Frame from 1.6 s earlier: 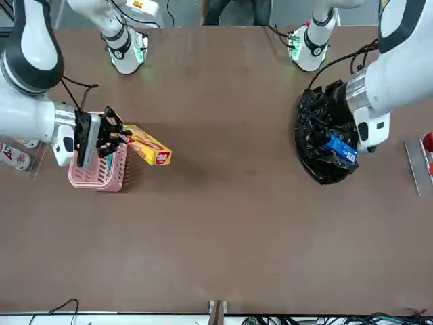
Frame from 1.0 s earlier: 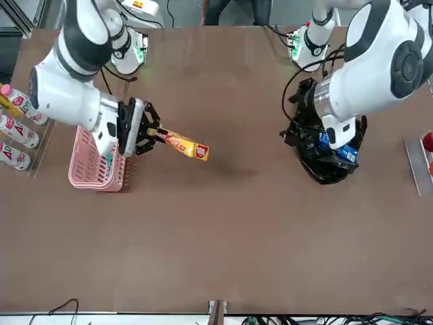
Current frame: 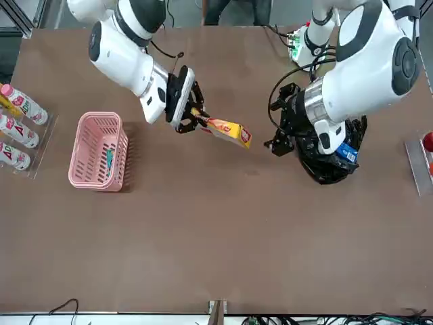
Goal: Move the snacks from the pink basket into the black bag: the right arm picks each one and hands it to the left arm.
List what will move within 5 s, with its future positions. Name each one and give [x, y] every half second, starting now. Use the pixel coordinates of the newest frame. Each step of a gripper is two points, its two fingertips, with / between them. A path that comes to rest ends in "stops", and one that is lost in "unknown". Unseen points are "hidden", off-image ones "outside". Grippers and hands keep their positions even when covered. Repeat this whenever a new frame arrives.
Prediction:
yellow snack box: [223, 128] [228, 124] [233, 121] [236, 117] [236, 116] [236, 117] [244, 120] [274, 126] [301, 129] [328, 133] [332, 131]
left gripper: [209, 116]/[205, 125] [215, 112]/[211, 121] [221, 108]/[217, 117] [225, 104]/[221, 113] [226, 104]/[222, 112] [227, 103]/[221, 114] [228, 97]/[217, 120] [217, 94]/[205, 125] [184, 101]/[177, 124] [151, 108]/[149, 123] [124, 116]/[124, 127]
right gripper: [271, 107]/[265, 144] [265, 107]/[259, 144] [259, 107]/[253, 144] [248, 108]/[243, 142] [245, 112]/[240, 135] [245, 117]/[243, 128] [257, 121]/[254, 131] [289, 127]/[286, 138] [314, 129]/[312, 139] [339, 131]/[338, 140] [343, 130]/[342, 139]

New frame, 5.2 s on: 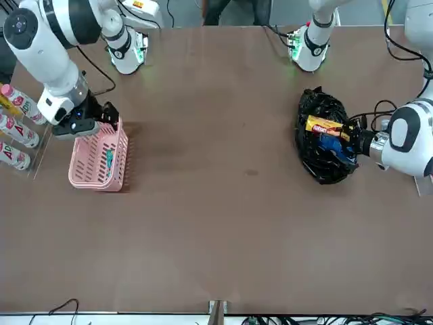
yellow snack box: [328, 129] [318, 128] [313, 129] stops
left gripper: [116, 118]/[116, 130] [107, 128]/[96, 135] [102, 136]/[82, 140] [105, 143]/[83, 148] [106, 147]/[86, 152] [109, 151]/[90, 157] [111, 156]/[94, 162] [112, 160]/[97, 165] [112, 161]/[100, 166] [112, 162]/[102, 167] [112, 162]/[103, 168]
right gripper: [339, 128]/[338, 137] [347, 124]/[346, 149] [361, 125]/[358, 159] [367, 136]/[365, 171] [371, 139]/[369, 158] [374, 134]/[372, 142] [367, 123]/[368, 133] [369, 123]/[370, 132] [374, 125]/[375, 133] [375, 126]/[376, 134] [378, 127]/[380, 135]

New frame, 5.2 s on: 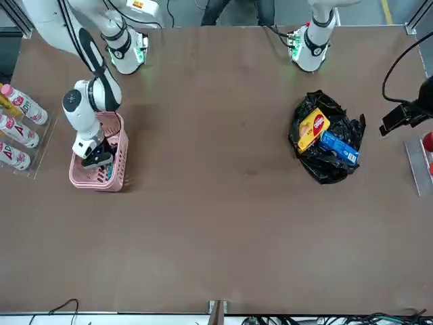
teal snack packet: [110, 163] [109, 163] [109, 162] [109, 160] [109, 160] [107, 160] [104, 158] [97, 157] [92, 153] [105, 144] [130, 133]
left gripper: [113, 162]/[104, 169] [112, 164]/[106, 171] [112, 163]/[107, 169] [112, 162]/[108, 166] [112, 160]/[108, 164] [111, 158]/[108, 163] [109, 155]/[106, 160] [102, 156]/[100, 160] [99, 153]/[97, 157] [113, 145]/[111, 149] [137, 134]/[136, 139]
right gripper: [381, 127]/[383, 135] [380, 127]/[382, 135] [380, 129]/[382, 136] [377, 128]/[379, 136] [372, 127]/[373, 135] [372, 127]/[374, 135] [373, 128]/[375, 136] [371, 129]/[373, 136] [367, 135]/[369, 143] [357, 142]/[359, 150] [344, 146]/[347, 155]

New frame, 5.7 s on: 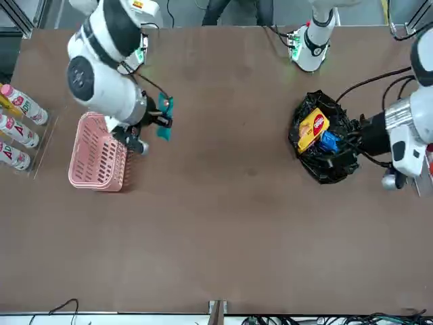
teal snack packet: [165, 117] [186, 107] [208, 101] [227, 99] [239, 97] [242, 98] [242, 98] [243, 99] [244, 97] [247, 96] [254, 96]
left gripper: [171, 120]/[170, 125] [192, 111]/[190, 116] [212, 106]/[209, 112] [230, 105]/[226, 110] [242, 104]/[238, 109] [244, 104]/[241, 109] [244, 104]/[241, 109] [244, 103]/[241, 109] [245, 101]/[242, 109] [244, 96]/[243, 112] [238, 85]/[242, 120]
right gripper: [327, 153]/[329, 162] [295, 138]/[298, 145] [269, 118]/[271, 125] [250, 95]/[252, 102] [241, 77]/[245, 87] [242, 76]/[245, 84] [243, 77]/[246, 85] [242, 83]/[245, 91] [244, 84]/[246, 91] [249, 83]/[251, 89] [262, 81]/[264, 86]

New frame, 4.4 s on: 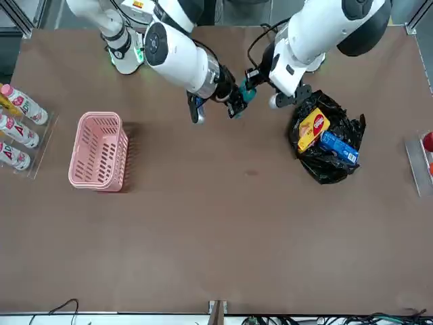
teal snack packet: [246, 95] [252, 96] [302, 107] [321, 119] [329, 130] [334, 133] [337, 134] stops
left gripper: [246, 98]/[243, 110] [239, 87]/[242, 118] [226, 96]/[234, 128] [209, 113]/[214, 137] [192, 132]/[191, 145] [163, 141]/[161, 154] [130, 149]/[129, 162] [104, 147]/[103, 162] [86, 132]/[85, 147] [68, 119]/[58, 131] [49, 110]/[17, 113]
right gripper: [246, 84]/[248, 89] [259, 81]/[261, 87] [312, 96]/[314, 102] [330, 112]/[331, 117] [336, 126]/[337, 131] [343, 135]/[343, 142] [350, 143]/[349, 153] [356, 143]/[355, 153] [358, 129]/[361, 139] [365, 116]/[377, 124] [378, 106]/[408, 107]

